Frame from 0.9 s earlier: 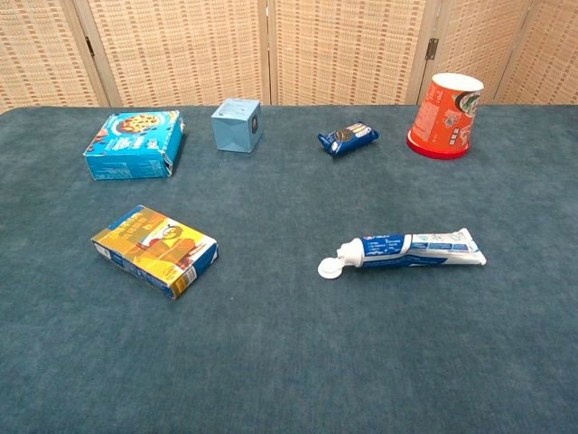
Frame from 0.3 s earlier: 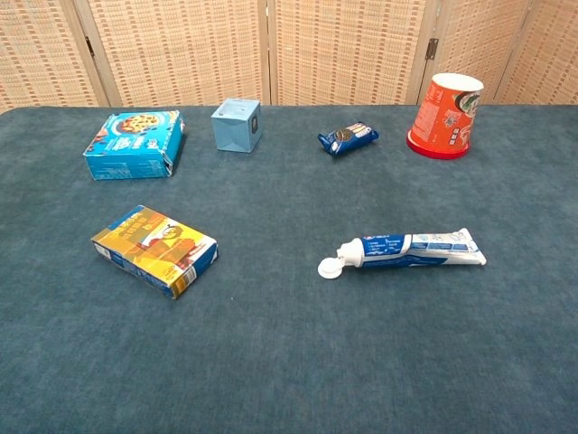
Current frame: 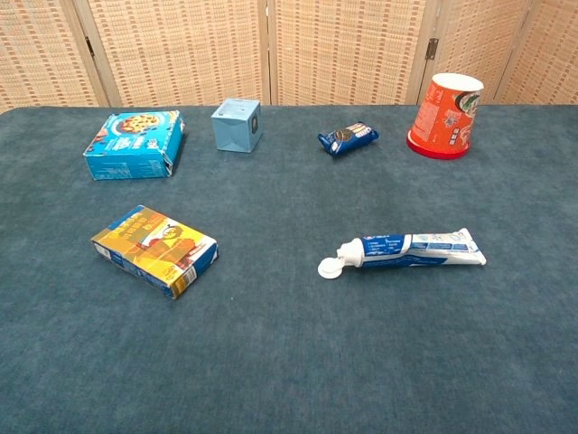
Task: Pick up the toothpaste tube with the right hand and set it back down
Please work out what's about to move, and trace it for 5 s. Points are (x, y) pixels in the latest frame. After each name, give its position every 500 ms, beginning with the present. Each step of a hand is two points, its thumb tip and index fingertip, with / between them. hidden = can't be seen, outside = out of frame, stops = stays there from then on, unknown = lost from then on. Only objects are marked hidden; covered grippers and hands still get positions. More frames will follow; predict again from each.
blue and white toothpaste tube: (407, 250) (407, 250) (407, 250) (407, 250) (402, 247) (382, 218) (326, 149) (287, 146) (279, 163) (280, 174) (284, 173)
left robot hand: outside outside outside outside outside outside (86, 135)/(115, 4) (157, 129)/(163, 3) (195, 117)/(182, 8) (202, 108)/(187, 2) (191, 97)/(181, 0)
right robot hand: outside (513, 248)/(457, 176) (442, 264)/(401, 215) (406, 258)/(378, 229) (398, 257)/(377, 230) (379, 226)/(364, 196) (328, 157)/(322, 114) (288, 154)/(287, 109) (279, 171)/(278, 126) (277, 181)/(276, 137) (282, 178)/(281, 136)

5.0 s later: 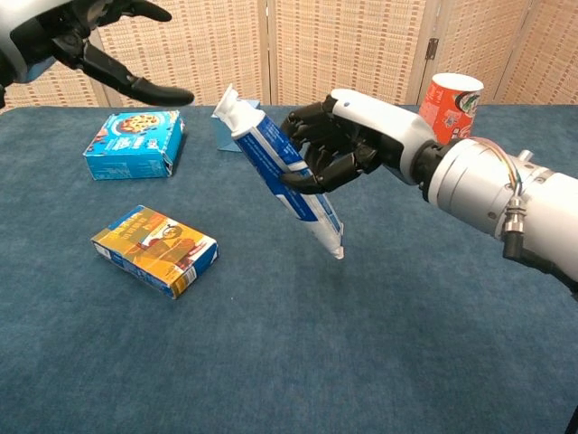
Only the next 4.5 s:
blue and white toothpaste tube: (284, 173) (244, 158) (209, 165) (204, 165) (202, 169) (217, 174) (278, 188) (340, 202) (329, 229) (329, 230)
left robot hand: (191, 97)/(181, 0) (144, 3)/(199, 0) (196, 0)/(256, 0) (225, 25)/(267, 34) (229, 47)/(268, 53) (227, 54)/(260, 56) (174, 20)/(212, 32) (114, 31)/(150, 40) (67, 41)/(93, 33) outside
right robot hand: (282, 178)/(281, 136) (243, 166)/(242, 124) (209, 171)/(210, 130) (202, 169)/(203, 129) (198, 171)/(199, 131) (211, 175)/(209, 137) (274, 189)/(265, 151) (340, 205)/(322, 167) (364, 186)/(323, 109) (568, 54)/(557, 41)

